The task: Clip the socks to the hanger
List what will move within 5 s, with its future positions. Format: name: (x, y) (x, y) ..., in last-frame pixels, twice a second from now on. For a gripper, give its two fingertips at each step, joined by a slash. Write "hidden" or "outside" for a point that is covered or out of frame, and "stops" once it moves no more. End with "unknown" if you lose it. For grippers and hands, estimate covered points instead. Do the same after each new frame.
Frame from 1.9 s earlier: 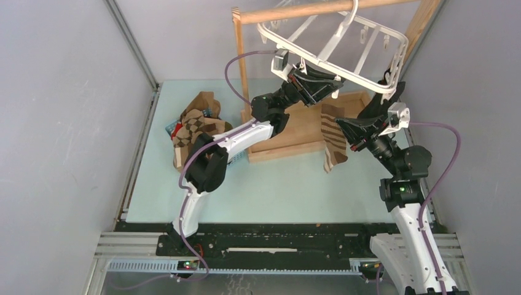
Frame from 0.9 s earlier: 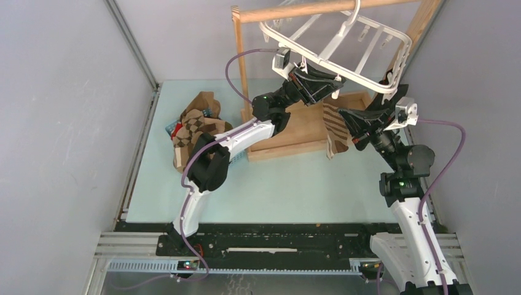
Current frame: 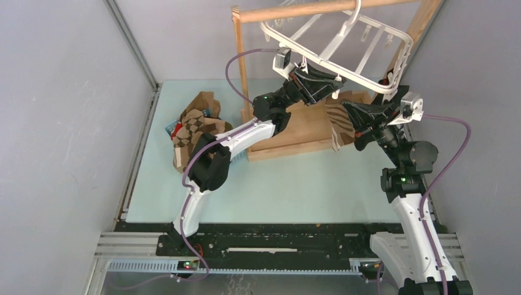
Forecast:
brown striped sock: (343, 122) (343, 122) (342, 123) (341, 123) (340, 126) (345, 130) (360, 127) (377, 118) (384, 111) (388, 104) (391, 97)
robot's left gripper: (345, 80)/(343, 83) (345, 80)/(343, 82) (345, 80)/(343, 82) (345, 79)/(342, 83) (346, 84)/(339, 94) (328, 105)/(326, 113) (293, 120)/(297, 134) (260, 125)/(275, 141) (232, 131)/(253, 144) (223, 132)/(245, 143) (224, 133)/(246, 142)
robot's right gripper: (344, 100)/(344, 100) (344, 100)/(344, 100) (345, 100)/(345, 100) (346, 99)/(346, 99) (346, 100)/(346, 100) (346, 107)/(346, 107) (368, 100)/(368, 100) (388, 93)/(388, 93) (395, 82)/(395, 82) (401, 70)/(401, 70) (401, 65)/(401, 65)

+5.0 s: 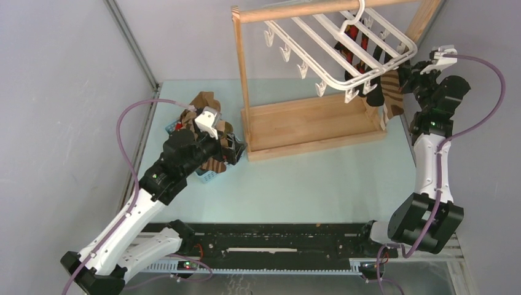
brown striped sock: (392, 97) (381, 107) (370, 117) (364, 120) (363, 114) (364, 117) stops
robot's left gripper: (224, 133)/(246, 142) (226, 133)/(247, 143) (227, 133)/(248, 143) (227, 133)/(248, 143) (219, 130)/(241, 139) (203, 146)/(224, 145) (201, 153)/(215, 145) (201, 163)/(213, 153) (198, 163)/(210, 152) (194, 159)/(205, 148) (200, 152)/(200, 151)
robot's right gripper: (400, 66)/(400, 66) (402, 68)/(406, 67) (400, 92)/(415, 87) (333, 125)/(333, 125) (346, 102)/(346, 102) (349, 104)/(349, 104) (348, 108)/(348, 108) stops

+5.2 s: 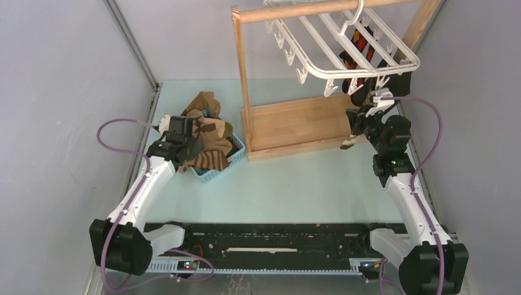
brown striped sock: (364, 118) (365, 119) (363, 119) (366, 118) (365, 118) (367, 117) (369, 113) (370, 111) stops
brown striped sock: (206, 154) (206, 154) (207, 143) (240, 130) (272, 130) (290, 134) (300, 137) (301, 140) (309, 147) stops
robot's left gripper: (196, 151)/(200, 147) (205, 151)/(206, 149) (207, 136)/(207, 136) (237, 116)/(237, 116) (280, 109)/(280, 109) (294, 114)/(294, 114) (300, 118)/(300, 118) (303, 121)/(303, 121) (275, 128)/(279, 128) (281, 142)/(287, 149) (291, 146)/(293, 151)
robot's right gripper: (348, 110)/(348, 110) (349, 110)/(349, 110) (349, 115)/(350, 115) (335, 141)/(344, 132) (313, 181)/(318, 158) (309, 159)/(317, 144) (305, 150)/(312, 140) (306, 141)/(306, 141) (311, 139)/(311, 139) (308, 142)/(308, 142) (307, 143)/(307, 143)

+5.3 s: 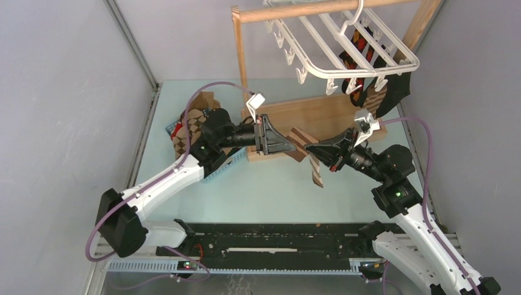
brown striped sock: (371, 108) (369, 112) (366, 115) stops
brown striped sock: (305, 150) (301, 154) (293, 152) (286, 150) (292, 158) (296, 161) (308, 165) (320, 168) (322, 174) (324, 169) (333, 161)
robot's left gripper: (296, 147)/(296, 148) (293, 147)/(293, 147) (281, 143)/(281, 143) (290, 136)/(290, 136) (298, 142)/(298, 142) (302, 142)/(302, 142) (300, 144)/(302, 136) (273, 118)/(281, 146) (303, 132)/(308, 161) (312, 135)/(314, 156) (304, 112)/(316, 139)
robot's right gripper: (305, 145)/(305, 145) (303, 160)/(311, 143) (311, 174)/(317, 149) (305, 176)/(307, 154) (300, 163)/(303, 148) (301, 152)/(302, 147) (309, 146)/(309, 146) (334, 147)/(334, 147) (330, 150)/(330, 150) (330, 146)/(330, 146) (344, 138)/(344, 138)

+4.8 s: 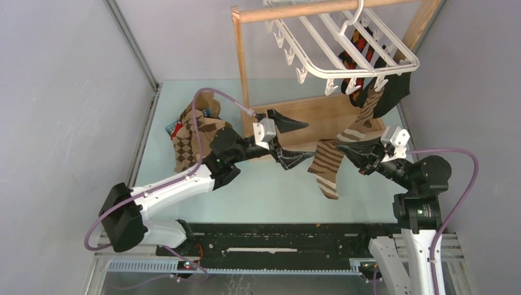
brown striped sock: (363, 117) (366, 116) (366, 115) (367, 114) (367, 114) (368, 114) (368, 114) (370, 113) (371, 112) (372, 111) (374, 110)
brown striped sock: (326, 165) (347, 152) (357, 146) stops
robot's left gripper: (309, 126)/(316, 152) (321, 101)/(335, 130) (331, 97)/(349, 119) (338, 88)/(356, 106) (343, 71)/(359, 89) (350, 72)/(365, 90) (352, 69)/(365, 86) (355, 71)/(367, 86) (354, 69)/(369, 88) (354, 69)/(369, 89) (355, 74)/(370, 92)
robot's right gripper: (337, 142)/(337, 142) (360, 129)/(360, 129) (370, 123)/(370, 123) (367, 124)/(367, 124) stops

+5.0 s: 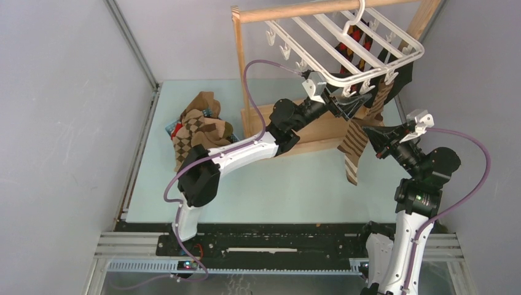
brown striped sock: (353, 147) (353, 149) (353, 151) (353, 152) (352, 152) (352, 152) (351, 152) (351, 153) (350, 152) (348, 146) (350, 136)
robot's left gripper: (356, 74)/(370, 93) (350, 85)/(365, 105) (346, 82)/(363, 104) (352, 78)/(372, 100) (360, 71)/(380, 92) (368, 69)/(386, 86) (372, 72)/(386, 86) (377, 73)/(385, 80) (378, 74)/(384, 79) (370, 66)/(374, 70) (361, 64)/(364, 68)
robot's right gripper: (365, 125)/(365, 125) (365, 126)/(365, 126) (364, 127)/(364, 127) (364, 129)/(364, 129) (361, 130)/(361, 130) (361, 130)/(361, 130) (361, 130)/(361, 130) (361, 130)/(361, 130) (360, 132)/(360, 132) (359, 125)/(359, 125) (360, 112)/(360, 112)

